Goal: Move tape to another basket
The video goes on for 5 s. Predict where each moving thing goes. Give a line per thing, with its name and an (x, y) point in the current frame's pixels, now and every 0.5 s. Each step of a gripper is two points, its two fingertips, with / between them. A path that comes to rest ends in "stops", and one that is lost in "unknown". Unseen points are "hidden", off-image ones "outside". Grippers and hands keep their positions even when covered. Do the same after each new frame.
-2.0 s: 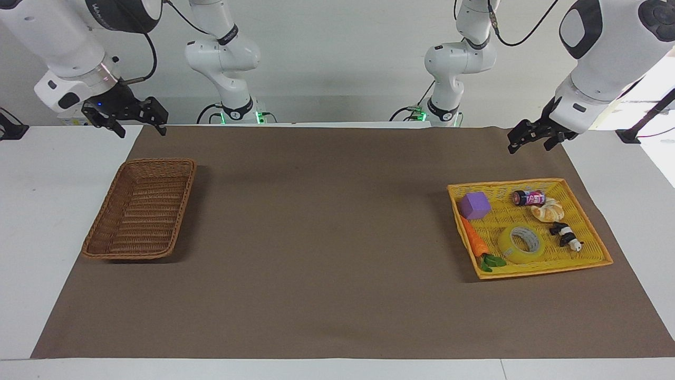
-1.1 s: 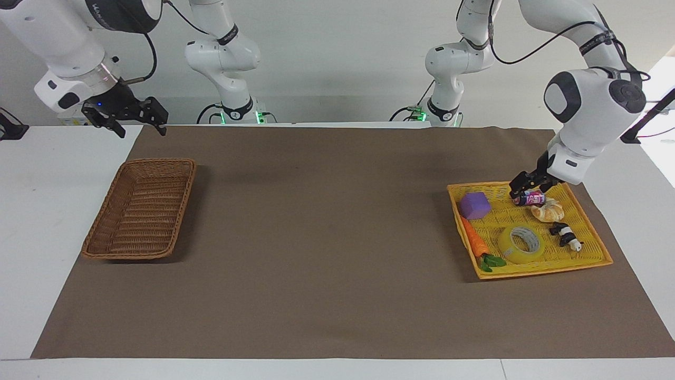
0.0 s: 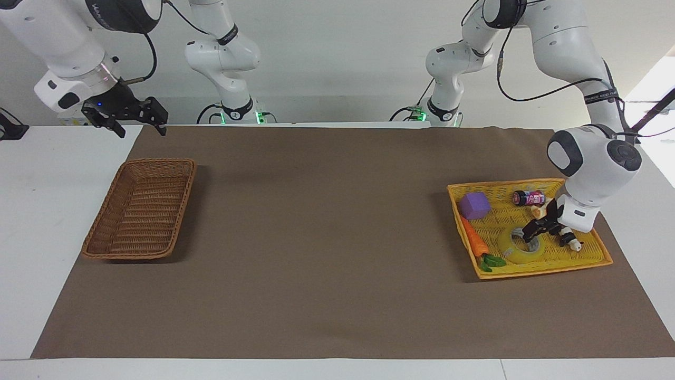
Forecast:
yellow tape roll: (521, 244) (521, 244) (518, 239) (499, 229) (390, 201) (366, 194) (358, 192) stops
robot's left gripper: (528, 241)/(551, 233) (522, 243)/(541, 238) (526, 241)/(531, 240) (509, 232)/(515, 232) (396, 207)/(403, 207) (373, 200)/(380, 200) (369, 198)/(376, 198) stops
robot's right gripper: (125, 135)/(163, 133) (125, 135)/(163, 133) (125, 135)/(163, 133) (125, 135)/(163, 133) (125, 134)/(162, 133) (155, 147)/(187, 139) (242, 183)/(255, 172) (314, 197)/(324, 189) (328, 198)/(339, 189) (334, 196)/(346, 187) (340, 195)/(347, 189)

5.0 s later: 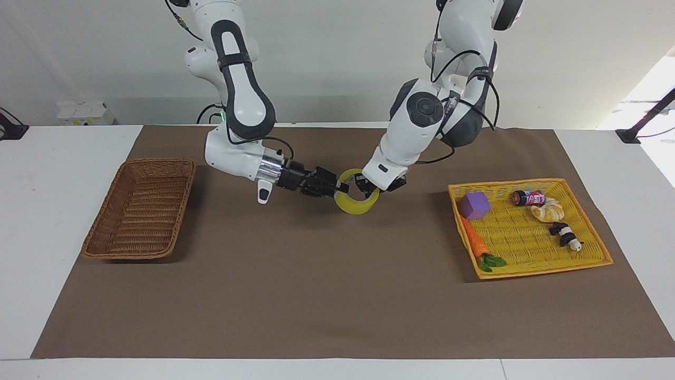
yellow tape roll: (356, 191) (356, 193) (353, 198) (280, 215) (170, 200) (143, 187) (158, 189) (151, 194) (144, 201) stops
robot's left gripper: (367, 197)/(374, 196) (365, 196)/(375, 196) (371, 175)/(403, 174) (466, 176)/(495, 171) (540, 182)/(563, 171) (541, 174)/(566, 163) (518, 148)/(551, 139) (515, 151)/(547, 142) (521, 152)/(553, 142) stops
robot's right gripper: (340, 195)/(347, 189) (340, 195)/(347, 190) (339, 196)/(346, 191) (273, 212)/(281, 205) (155, 196)/(162, 189) (130, 186)/(138, 178) (144, 189)/(151, 181) (136, 194)/(146, 183) (100, 178)/(127, 163) (111, 142)/(150, 137) (103, 126)/(143, 125)

